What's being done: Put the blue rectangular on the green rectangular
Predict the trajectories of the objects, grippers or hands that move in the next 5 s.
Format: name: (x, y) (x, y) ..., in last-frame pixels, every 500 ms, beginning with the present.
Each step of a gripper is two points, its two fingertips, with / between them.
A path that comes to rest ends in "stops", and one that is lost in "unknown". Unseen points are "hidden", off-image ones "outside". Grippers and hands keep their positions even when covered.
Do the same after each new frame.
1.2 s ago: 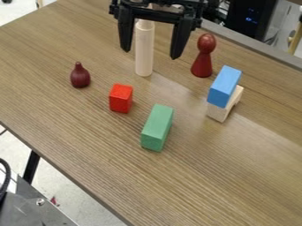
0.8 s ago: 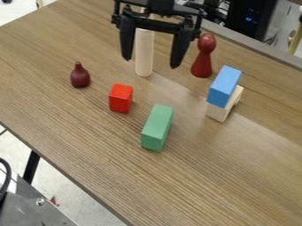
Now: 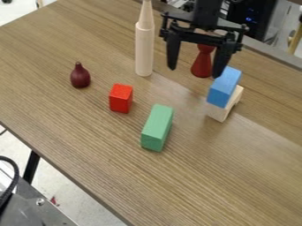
blue rectangular block: (224, 86) (224, 86) (224, 86) (224, 86) (224, 86) (224, 87) (218, 87) (202, 84) (184, 87) (170, 96) (159, 105)
black robot gripper: (172, 69)/(216, 78) (194, 72)/(236, 81) (196, 76)/(236, 87) (197, 79)/(236, 92) (201, 85)/(236, 97) (207, 92)/(235, 101) (203, 93)/(231, 100) (186, 91)/(216, 96) (167, 93)/(198, 100) (153, 101)/(183, 109) (143, 110)/(173, 119)

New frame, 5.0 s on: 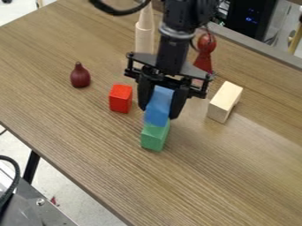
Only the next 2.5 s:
blue rectangular block: (159, 105) (155, 108) (151, 112) (151, 112) (151, 112) (158, 114)
black robot gripper: (143, 110)/(173, 119) (139, 113)/(168, 122) (134, 117)/(163, 125) (130, 115)/(166, 126) (129, 114)/(171, 126) (138, 127)/(174, 137)

